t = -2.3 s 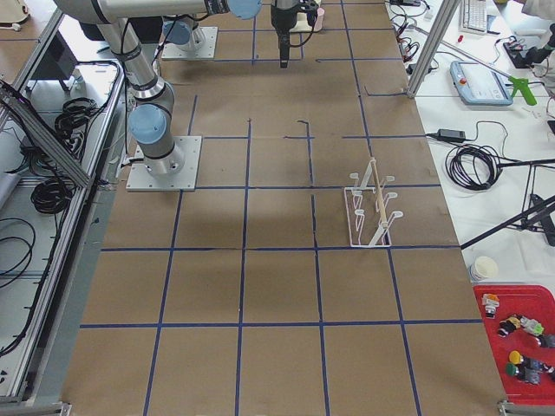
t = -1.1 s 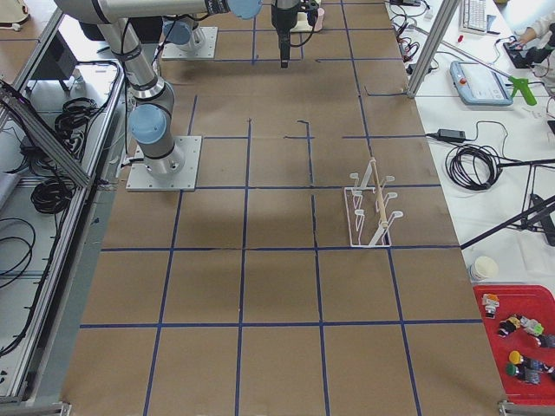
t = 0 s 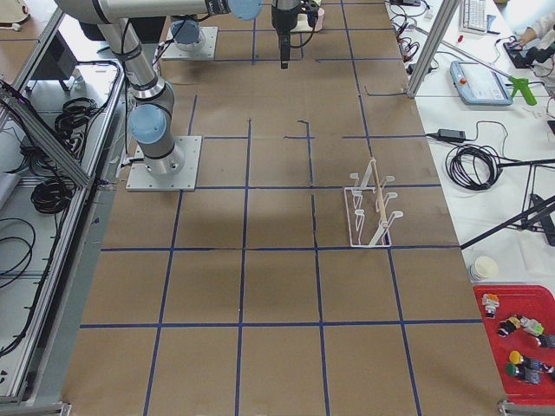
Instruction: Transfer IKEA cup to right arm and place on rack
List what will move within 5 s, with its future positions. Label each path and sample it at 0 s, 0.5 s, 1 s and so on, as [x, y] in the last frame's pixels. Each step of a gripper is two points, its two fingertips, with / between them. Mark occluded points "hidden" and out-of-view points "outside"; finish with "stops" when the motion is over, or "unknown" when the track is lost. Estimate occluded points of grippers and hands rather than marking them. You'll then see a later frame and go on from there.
pink cup: [317, 18] [317, 18] [317, 18] [317, 18] [317, 18] [317, 18] [317, 18] [317, 17] [317, 10] [317, 4] [321, 1]
robot's left gripper: outside outside outside outside/[317, 6] [317, 7]/[318, 15] [315, 14]/[316, 24] [315, 15]/[316, 24] [315, 17]/[316, 24] [316, 19]/[316, 19] [316, 3]/[316, 3] outside

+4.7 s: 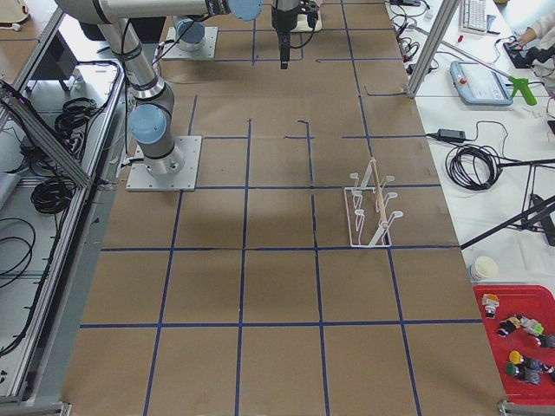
pink cup: [317, 2] [324, 1] [331, 1] [340, 6] [339, 7] [336, 8] [335, 12] [333, 18] [332, 23] stops
robot's left gripper: outside outside outside [337, 5]/[337, 5] [339, 5]/[339, 5] [330, 7]/[329, 7] [320, 3]/[319, 3] [318, 13]/[318, 13] [321, 21]/[321, 21] [323, 28]/[323, 28] [322, 27]/[321, 27]
robot's right gripper: [283, 52]/[284, 68] [283, 51]/[284, 68] [283, 51]/[284, 68] [283, 51]/[284, 68] [287, 51]/[288, 68] [303, 41]/[303, 63] [316, 31]/[311, 57] [322, 22]/[312, 47] [326, 17]/[316, 42] [325, 21]/[315, 45] [327, 39]/[318, 61]

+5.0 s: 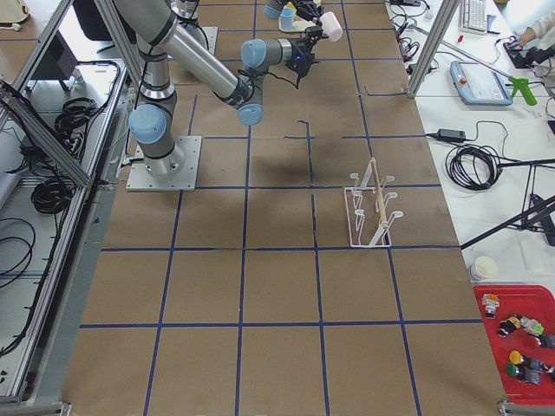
pink cup: [330, 26] [330, 27] [330, 28] [330, 29] [330, 30] [331, 30] [332, 30] [332, 30] [332, 30] [339, 34] [349, 47]
robot's left gripper: [322, 27]/[322, 27] [321, 27]/[320, 27] [321, 28]/[320, 28] [320, 28]/[320, 28] [320, 28]/[320, 28] [320, 28]/[319, 28] [320, 27]/[319, 27] [323, 25]/[322, 25] [332, 17]/[319, 16] [336, 8]/[322, 7] [337, 1]/outside
robot's right gripper: [327, 38]/[317, 60] [324, 36]/[314, 58] [327, 26]/[317, 47] [335, 25]/[325, 46] [337, 24]/[326, 45] [337, 24]/[326, 44] [337, 26]/[329, 41] [339, 24]/[331, 39] [339, 23]/[331, 38] [343, 25]/[337, 41] [356, 38]/[353, 57]

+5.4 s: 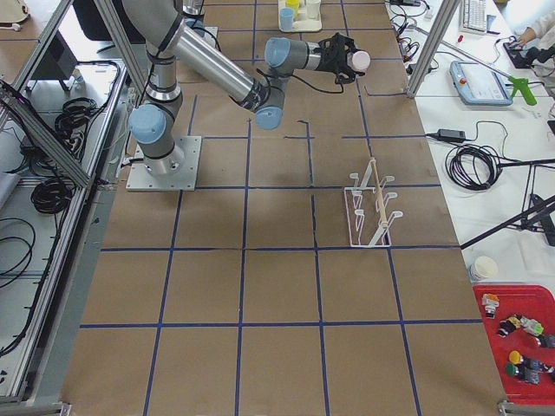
pink cup: [358, 61] [365, 93] [372, 125] [379, 146] [386, 153] [393, 161] [396, 167] [394, 171] [390, 178] [388, 185] [388, 185]
robot's left gripper: outside outside [341, 2]/[344, 5] outside/[326, 2] outside outside outside outside outside outside outside
robot's right gripper: [364, 56]/[364, 75] [365, 88]/[367, 105] [374, 122]/[377, 138] [392, 134]/[399, 149] [401, 141]/[409, 156] [404, 150]/[411, 165] [401, 157]/[407, 173] [398, 161]/[403, 177] [397, 159]/[402, 178] [395, 156]/[402, 179] [398, 155]/[404, 178]

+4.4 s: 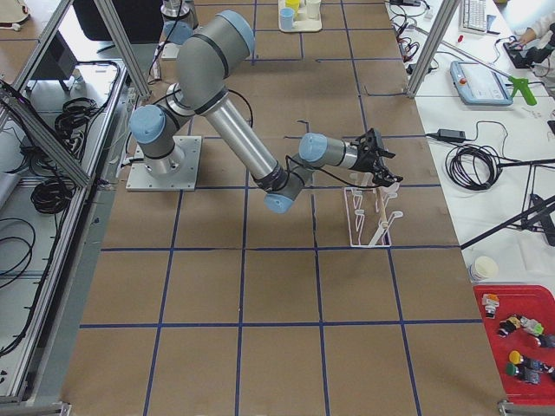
robot's left gripper: outside outside outside outside outside/[289, 2] [287, 6]/[287, 14] [287, 12]/[288, 20] [287, 15]/[288, 24] [287, 19]/[288, 24] [288, 18]/[288, 19] [293, 3]/[293, 3]
robot's right gripper: [395, 157]/[402, 179] [397, 156]/[403, 179] [404, 137]/[411, 160] [396, 77]/[411, 98] [376, 24]/[392, 45] outside/[370, 20] outside/[361, 11] outside/[359, 8] outside/[356, 5] outside/[348, 14] outside/[344, 21]

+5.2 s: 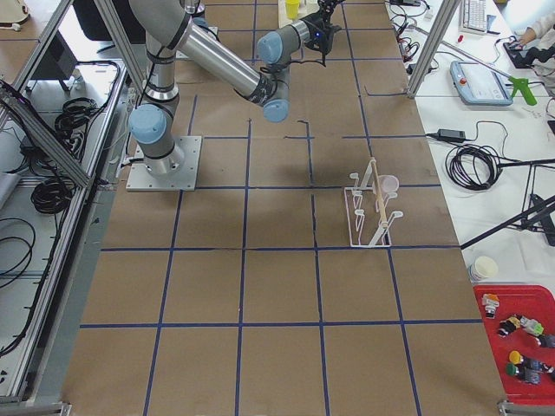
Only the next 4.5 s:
light blue cup: hidden hidden hidden [345, 0] [343, 3] [341, 5] [340, 9] [339, 18] [338, 25] [336, 28]
robot's left gripper: outside outside outside outside [345, 2]/[345, 2] [335, 4]/[335, 4] [329, 13]/[328, 13] [329, 24]/[328, 24] [329, 29]/[329, 29] [327, 31]/[327, 31]
robot's right gripper: [344, 0]/[340, 26] [344, 10]/[339, 35] [346, 14]/[341, 38] [345, 16]/[339, 41] [344, 17]/[338, 42] [343, 21]/[336, 46] [341, 29]/[335, 53] [337, 27]/[331, 51] stops

